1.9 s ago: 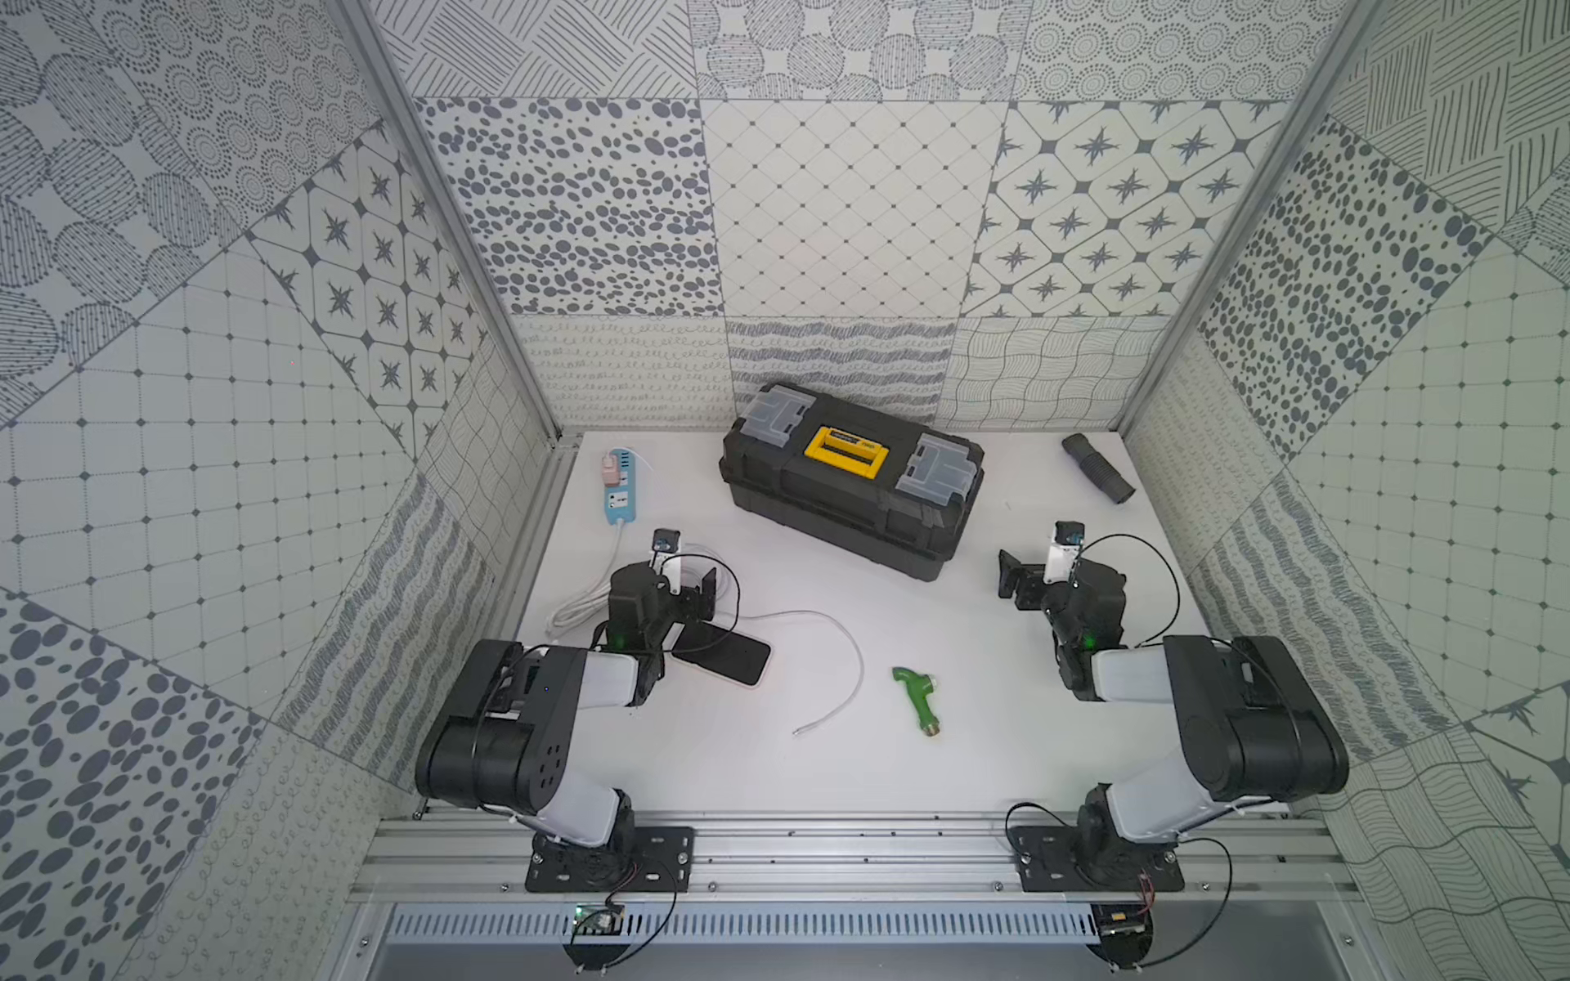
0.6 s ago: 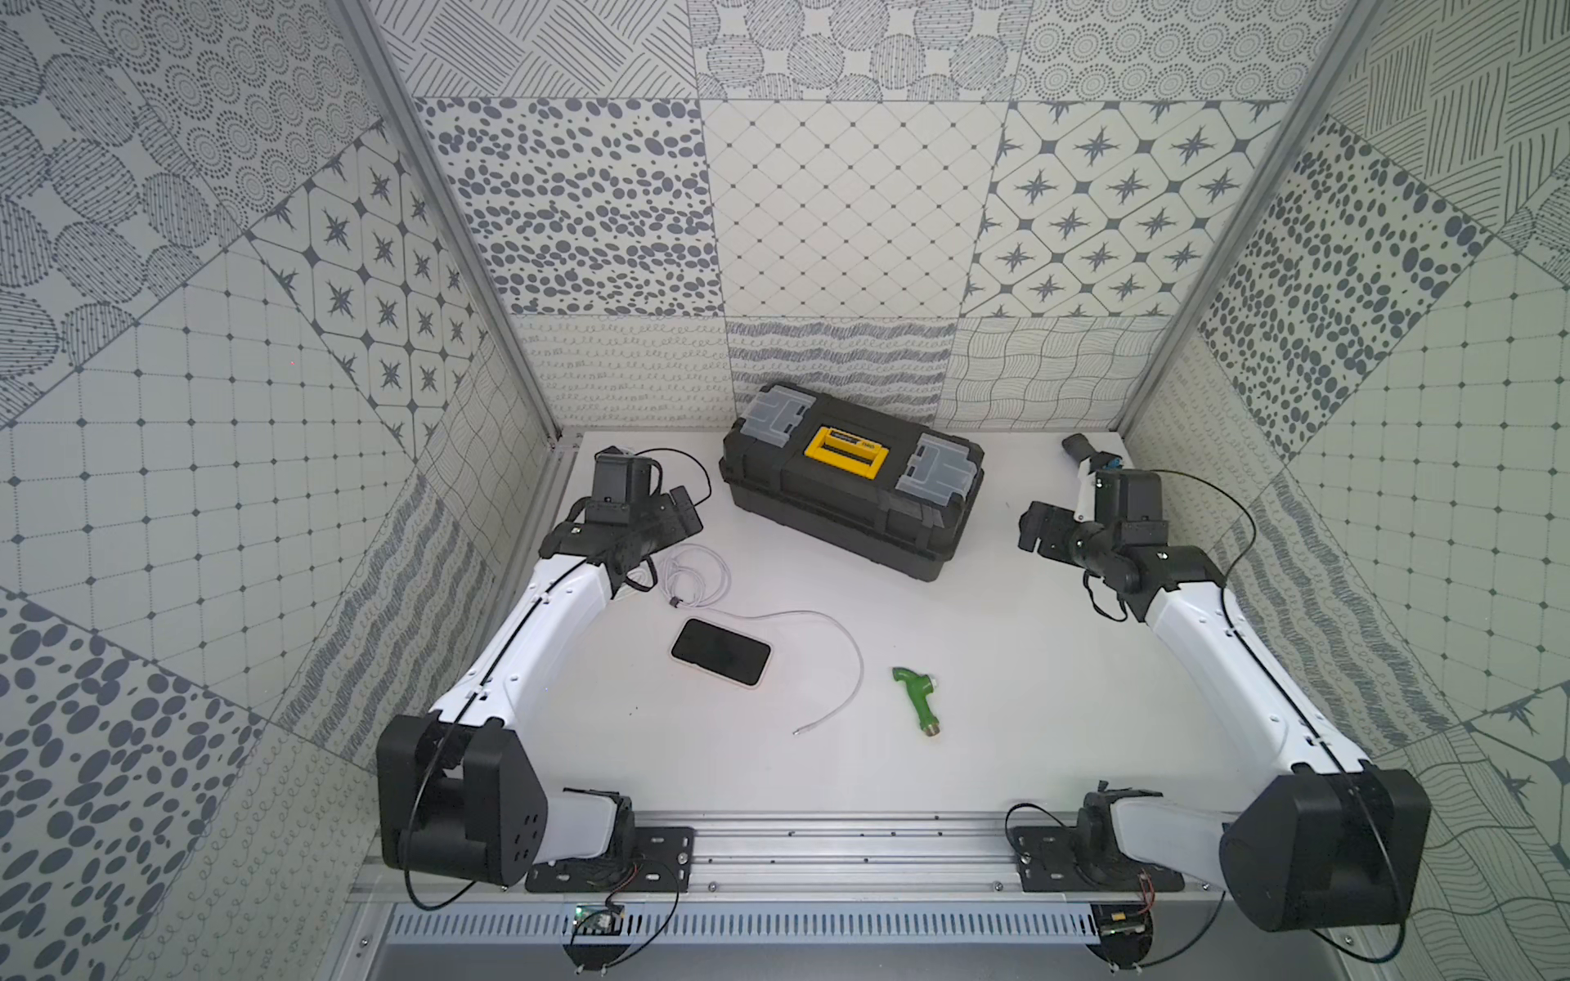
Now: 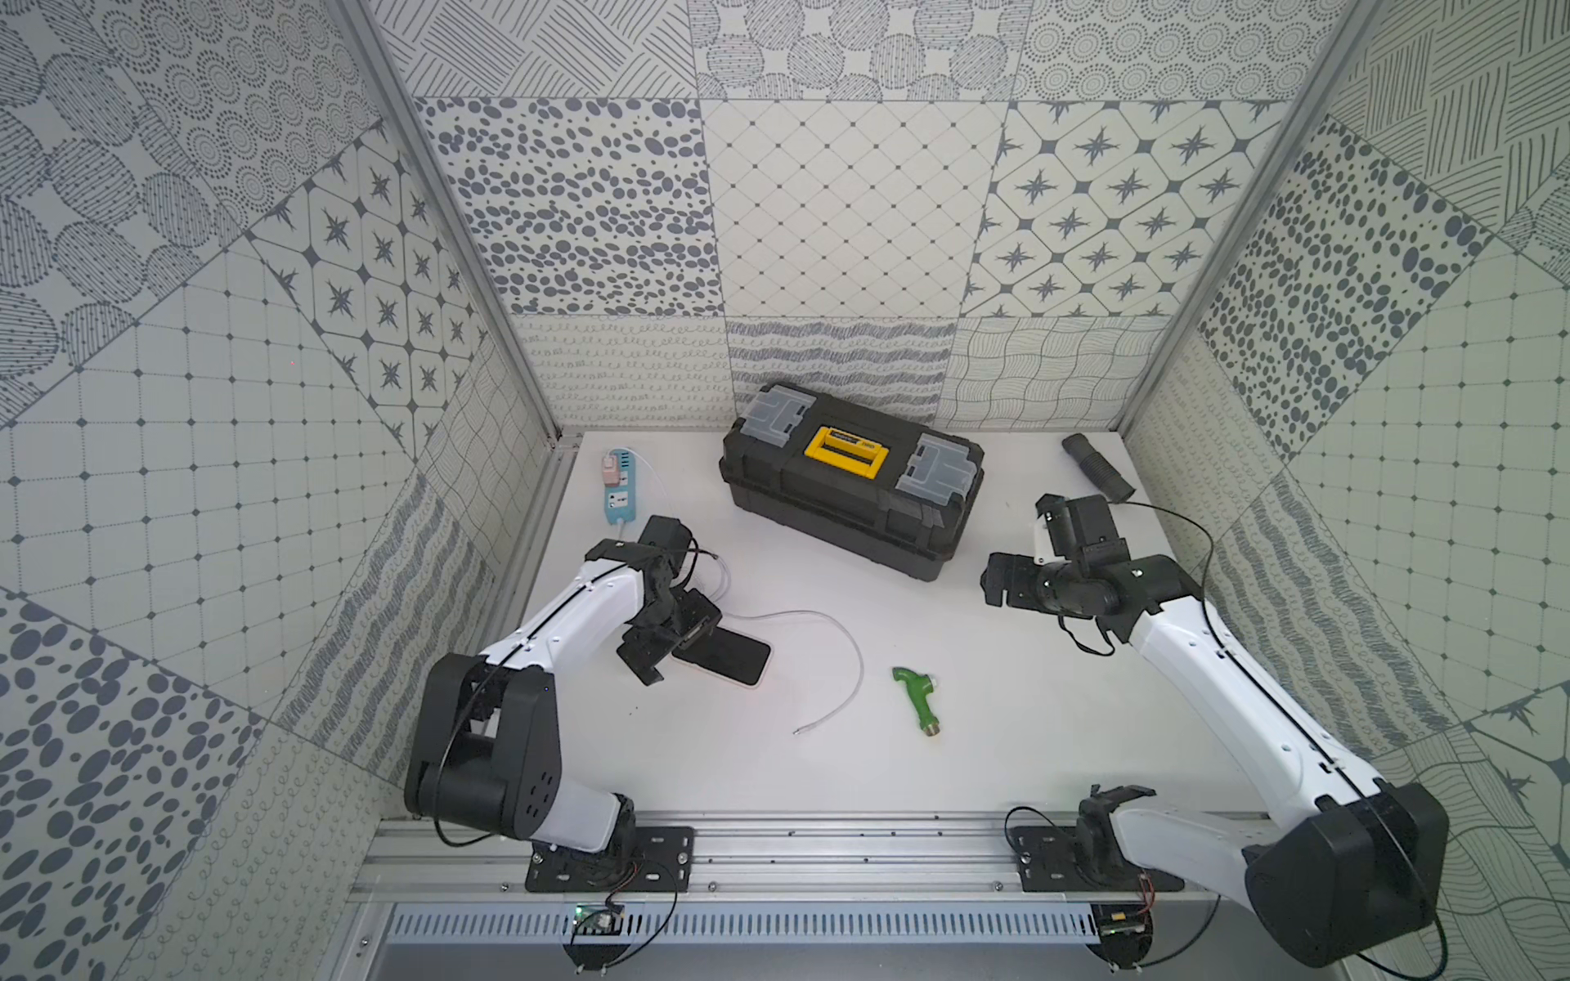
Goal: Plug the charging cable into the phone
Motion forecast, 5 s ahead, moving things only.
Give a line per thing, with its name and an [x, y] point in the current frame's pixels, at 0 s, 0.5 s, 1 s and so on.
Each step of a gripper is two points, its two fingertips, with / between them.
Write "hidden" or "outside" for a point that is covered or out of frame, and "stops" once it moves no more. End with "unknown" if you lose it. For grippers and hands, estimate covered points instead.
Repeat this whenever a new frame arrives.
robot's left gripper: [663, 670]/[702, 625] [693, 680]/[724, 632] [708, 679]/[735, 630] [706, 677]/[731, 626] [705, 684]/[727, 630] [716, 671]/[733, 617] [705, 666]/[719, 612] [696, 671]/[708, 618] stops
robot's right gripper: [982, 580]/[1044, 589] [960, 597]/[1021, 604] [956, 597]/[1015, 605] [948, 598]/[1006, 606] [938, 604]/[995, 612] [935, 608]/[991, 615] [933, 609]/[989, 617] [933, 610]/[989, 617] [927, 613]/[983, 619] [873, 656]/[925, 641] [827, 725]/[857, 675]

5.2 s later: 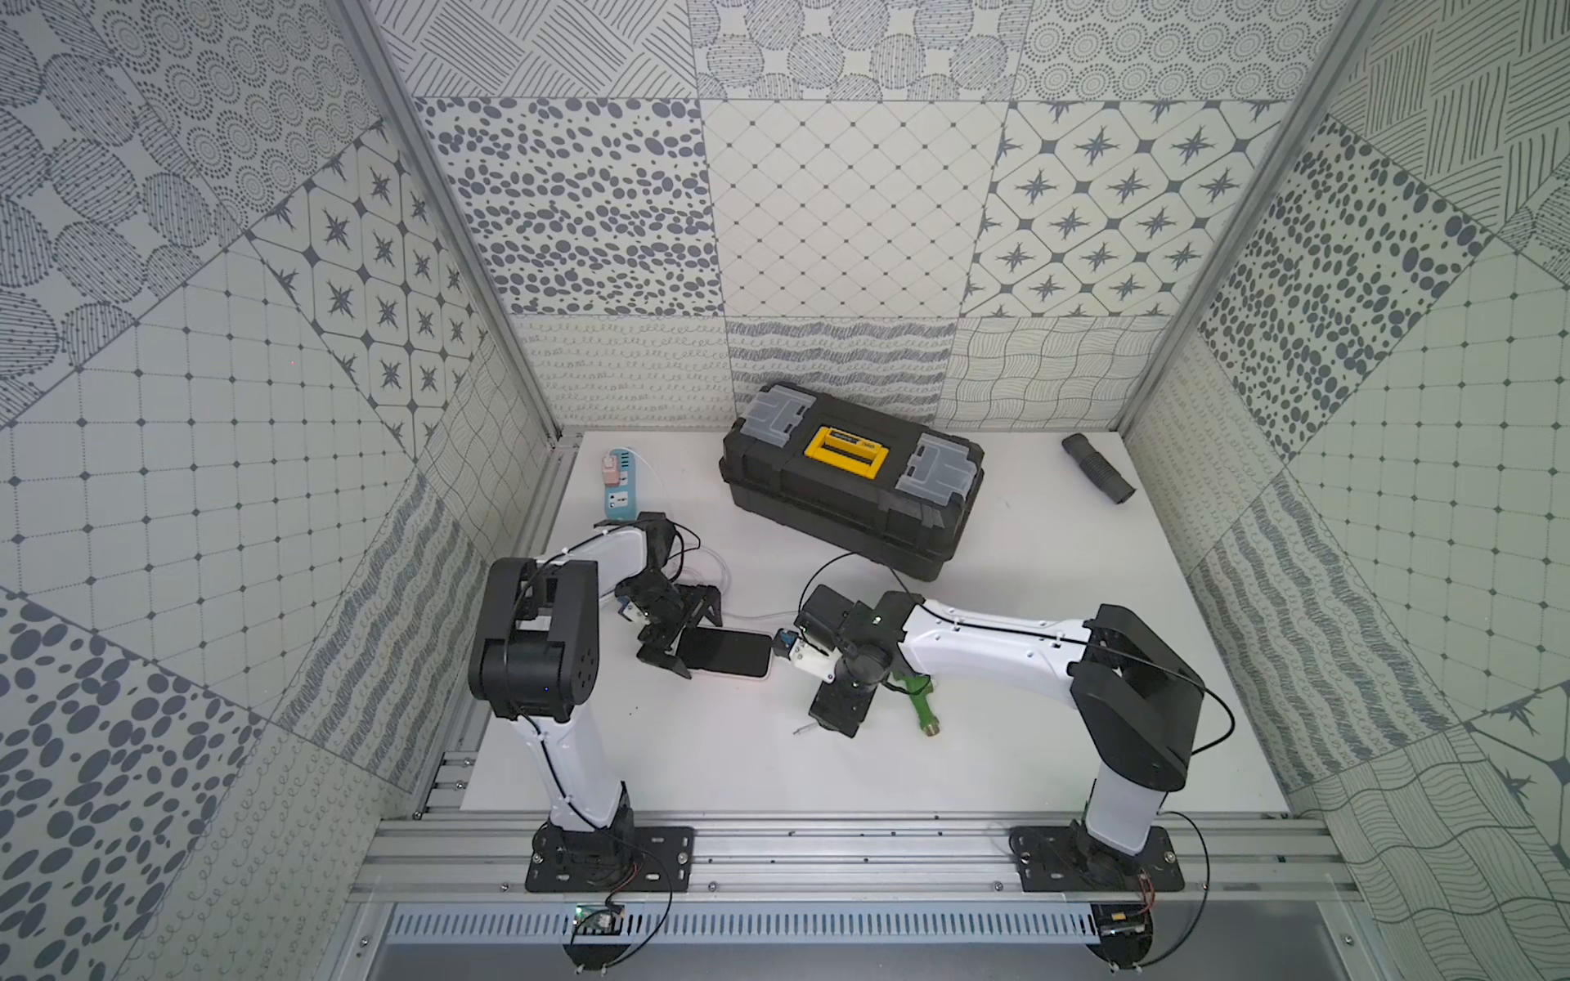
robot's left gripper: [687, 673]/[709, 624] [687, 674]/[713, 626] [687, 674]/[713, 626] [687, 677]/[714, 629] [689, 683]/[716, 634] [688, 683]/[716, 635] [684, 680]/[715, 632] [682, 673]/[716, 626] [689, 659]/[726, 614] [731, 628]/[753, 594] [782, 601]/[796, 575]
robot's right gripper: [824, 726]/[845, 678] [822, 725]/[827, 704] [821, 699]/[822, 696] [810, 709]/[825, 675] [806, 726]/[813, 694] [794, 707]/[795, 705] [808, 680]/[809, 677] [801, 711]/[802, 709] [804, 705]/[805, 703] [800, 660]/[801, 659] [805, 620]/[807, 619]

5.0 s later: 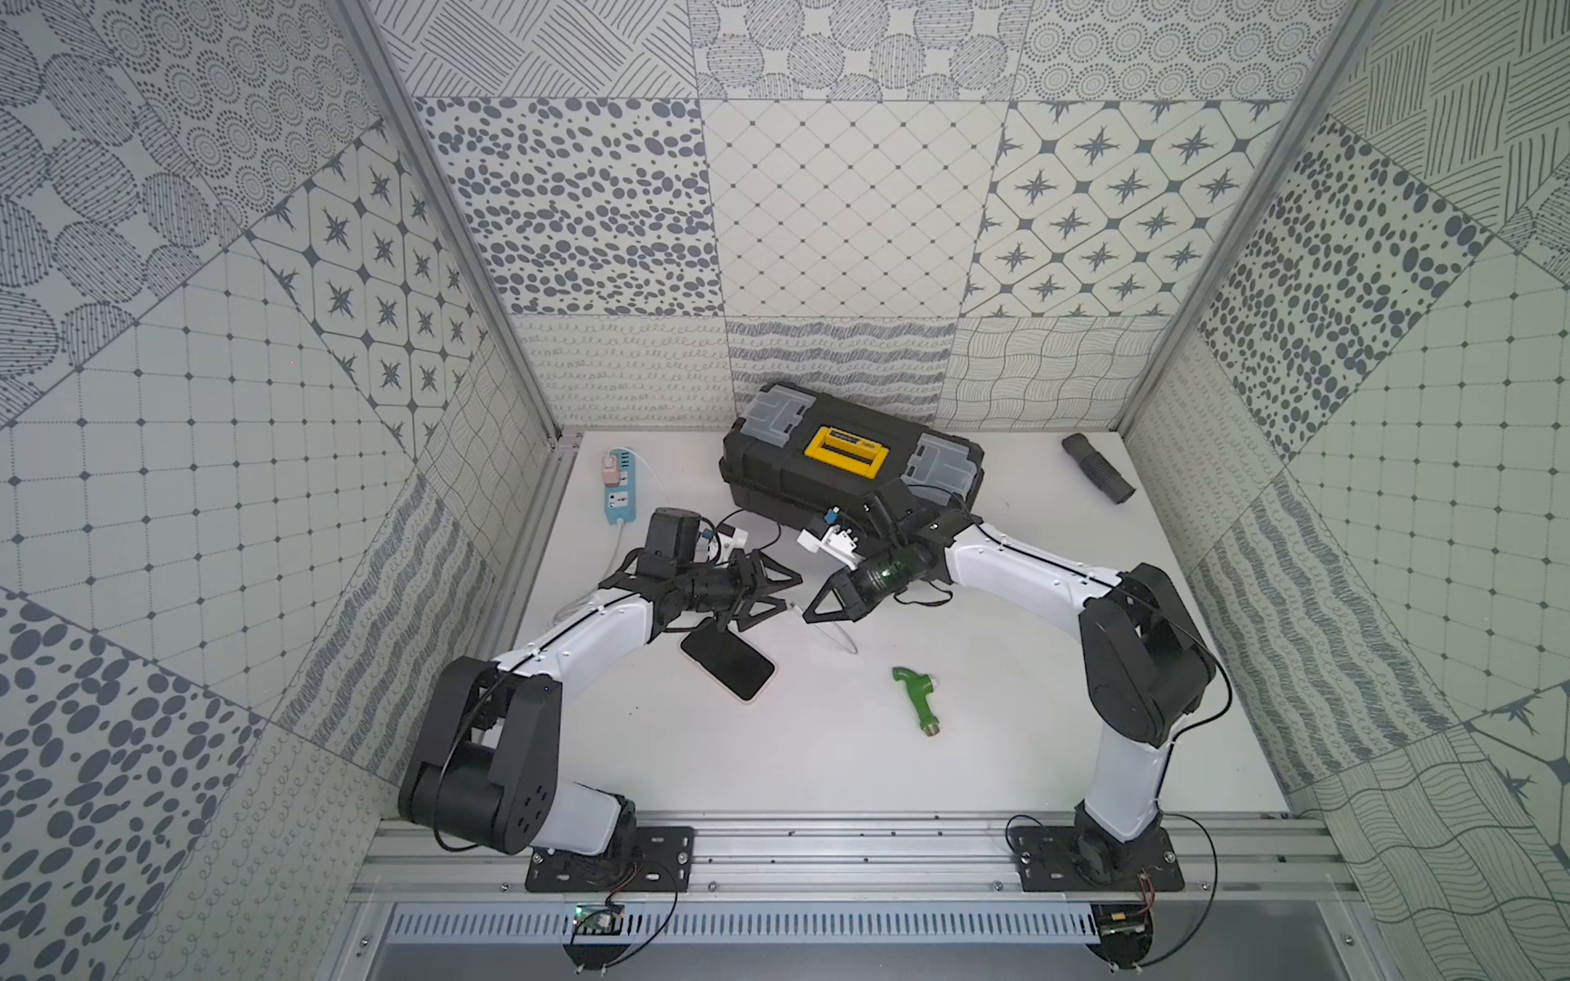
robot's left gripper: [782, 601]/[796, 575] [793, 599]/[801, 584] [791, 596]/[793, 592] [792, 591]/[794, 588] [785, 593]/[787, 590] [782, 593]/[785, 590] [783, 592]/[785, 589] [761, 610]/[795, 569] [721, 638]/[762, 594] [696, 678]/[739, 633] [696, 684]/[735, 640]
robot's right gripper: [805, 620]/[807, 619] [801, 609]/[803, 608] [800, 606]/[801, 605] [801, 606]/[817, 590] [802, 618]/[820, 592] [796, 625]/[813, 600] [801, 610]/[803, 607] [811, 605]/[814, 602] [836, 637]/[839, 634] [833, 655]/[835, 651] [830, 659]/[832, 656]

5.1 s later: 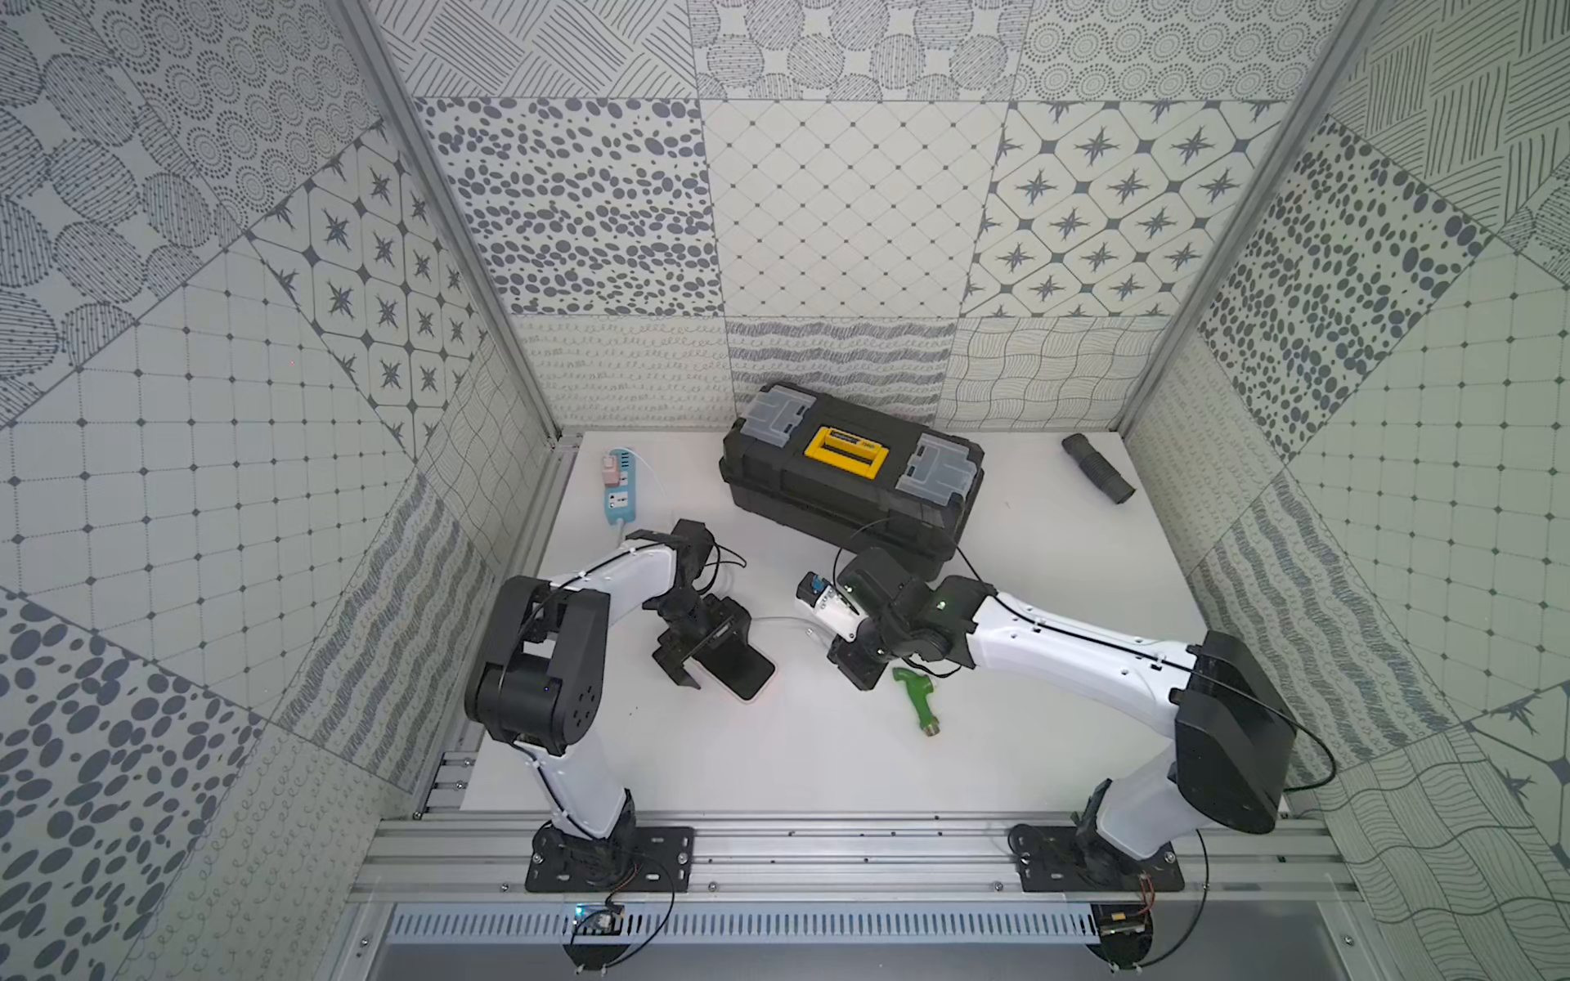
black phone with pink case: [729, 657] [731, 656] [734, 654] [734, 650] [731, 651] [726, 657] [721, 648] [725, 619] [734, 603] stops
robot's left gripper: [700, 682]/[738, 638] [706, 680]/[743, 635] [711, 677]/[747, 631] [709, 658]/[744, 613] [699, 656]/[733, 617] [696, 665]/[730, 629] [693, 662]/[726, 632] [696, 617]/[729, 586] [707, 604]/[737, 569] [717, 610]/[744, 574] [721, 607]/[747, 570]
robot's right gripper: [830, 660]/[832, 656] [827, 662]/[829, 659] [827, 669]/[829, 665] [827, 670]/[829, 667] [835, 670]/[837, 667] [838, 669]/[840, 666] [835, 673]/[837, 670] [806, 668]/[808, 665] [792, 678]/[794, 675] [796, 665]/[798, 663] [800, 659]/[802, 656]

